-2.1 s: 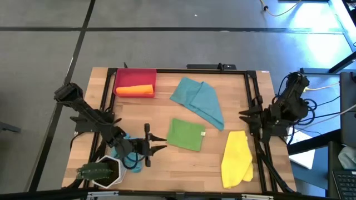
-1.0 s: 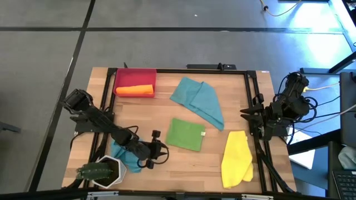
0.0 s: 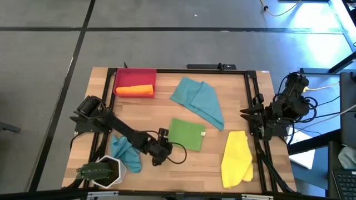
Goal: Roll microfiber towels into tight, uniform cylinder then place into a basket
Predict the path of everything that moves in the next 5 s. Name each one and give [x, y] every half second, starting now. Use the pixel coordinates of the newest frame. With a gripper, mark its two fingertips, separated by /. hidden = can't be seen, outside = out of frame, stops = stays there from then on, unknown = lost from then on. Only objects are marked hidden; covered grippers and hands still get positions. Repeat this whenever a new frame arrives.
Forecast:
robot's left gripper: [170, 144]/[169, 148] [169, 142]/[167, 145] [169, 141]/[167, 146] [170, 138]/[167, 145] [167, 137]/[165, 143] [169, 136]/[166, 142] [169, 135]/[166, 139] [168, 138]/[168, 139] [169, 140]/[169, 140] [170, 141]/[170, 141] [171, 143]/[171, 143]
robot's right gripper: [241, 116]/[241, 112] [241, 116]/[241, 112] [241, 116]/[241, 112] [241, 116]/[241, 112] [241, 116]/[241, 112] [241, 116]/[241, 112] [241, 116]/[241, 112] [242, 115]/[241, 111] [228, 141]/[227, 137] [213, 159]/[212, 154] [203, 163]/[203, 153]

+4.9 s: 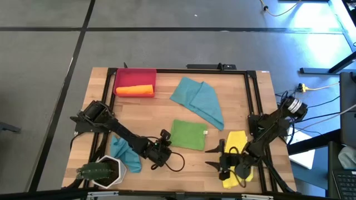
green microfiber towel: [188, 135] [188, 135] [187, 136] [187, 136] [185, 143] [186, 146] [187, 146] [189, 146] [191, 146] [192, 146] [194, 146]
robot's left gripper: [171, 143]/[171, 143] [171, 144]/[171, 144] [171, 146]/[171, 146] [171, 146]/[171, 146] [170, 150]/[170, 150] [167, 161]/[167, 161] [166, 155]/[166, 155] [170, 152]/[169, 154] [170, 150]/[169, 154] [171, 150]/[170, 154] [175, 160]/[173, 164]
robot's right gripper: [205, 163]/[205, 153] [203, 157]/[203, 149] [202, 152]/[203, 146] [203, 149]/[203, 144] [202, 154]/[202, 153] [201, 162]/[201, 162] [201, 156]/[201, 156] [201, 157]/[201, 157] [203, 161]/[203, 161] [209, 154]/[209, 153] [209, 152]/[209, 151]

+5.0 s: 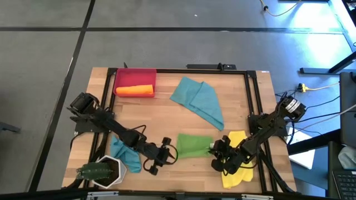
robot's left gripper: [175, 160]/[173, 164] [178, 161]/[176, 165] [187, 151]/[186, 155] [185, 146]/[184, 150] [185, 146]/[184, 149] [185, 146]/[184, 149] [187, 142]/[186, 147] [186, 147]/[183, 153] [183, 148]/[180, 150] [184, 143]/[180, 145] [181, 141]/[177, 143]
robot's right gripper: [209, 152]/[209, 151] [211, 150]/[211, 150] [212, 150]/[212, 150] [212, 149]/[212, 149] [214, 150]/[215, 144] [204, 152]/[206, 148] [207, 145]/[208, 145] stops

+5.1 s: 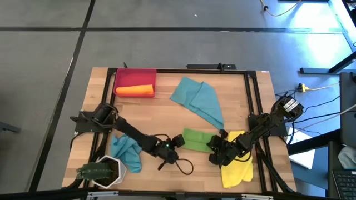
green microfiber towel: [199, 141] [200, 141] [199, 144] [199, 147] [197, 151] [188, 153] [184, 152] [184, 153] [184, 150] [183, 147] [183, 144]
robot's left gripper: [181, 142]/[177, 143] [185, 144]/[181, 146] [184, 149]/[184, 149] [183, 156]/[183, 156] [181, 161]/[181, 161] [172, 161]/[172, 161] [169, 161]/[169, 161] [170, 161]/[170, 161] [169, 152]/[168, 155] [165, 147]/[163, 151] [166, 153]/[165, 157]
robot's right gripper: [208, 145]/[208, 145] [208, 145]/[208, 145] [208, 145]/[208, 145] [207, 154]/[207, 150] [209, 164]/[207, 156] [205, 164]/[204, 156] [199, 159]/[199, 152] [197, 158]/[197, 155] [196, 156]/[196, 156] [196, 155]/[196, 154] [194, 154]/[194, 153]

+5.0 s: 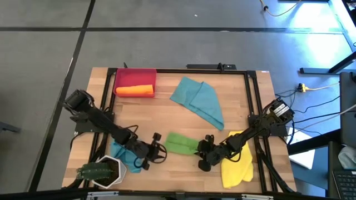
green microfiber towel: [183, 144] [187, 141] [189, 140] stops
robot's left gripper: [166, 153]/[165, 157] [173, 154]/[171, 157] [178, 140]/[178, 143] [179, 136]/[178, 140] [178, 137]/[178, 140] [178, 137]/[177, 140] [178, 136]/[178, 140] [178, 137]/[178, 140] [179, 133]/[179, 138] [181, 142]/[178, 148] [183, 135]/[179, 140]
robot's right gripper: [194, 154]/[194, 153] [199, 149]/[199, 149] [199, 151]/[199, 150] [199, 152]/[199, 150] [200, 151]/[200, 142] [198, 149]/[198, 145] [192, 152]/[192, 151] [194, 145]/[194, 144] stops

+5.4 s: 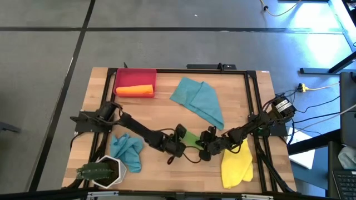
robot's left gripper: [183, 132]/[180, 137] [181, 136]/[181, 136] [181, 136]/[181, 136] [181, 138]/[181, 138] stops
robot's right gripper: [197, 144]/[197, 143] [197, 145]/[197, 144] [196, 160]/[195, 153] [195, 151]/[196, 142] [201, 146]/[202, 138] [204, 145]/[204, 138] [201, 155]/[202, 146] [196, 158]/[197, 149] [199, 149]/[199, 141] [200, 146]/[200, 139] [201, 138]/[201, 137]

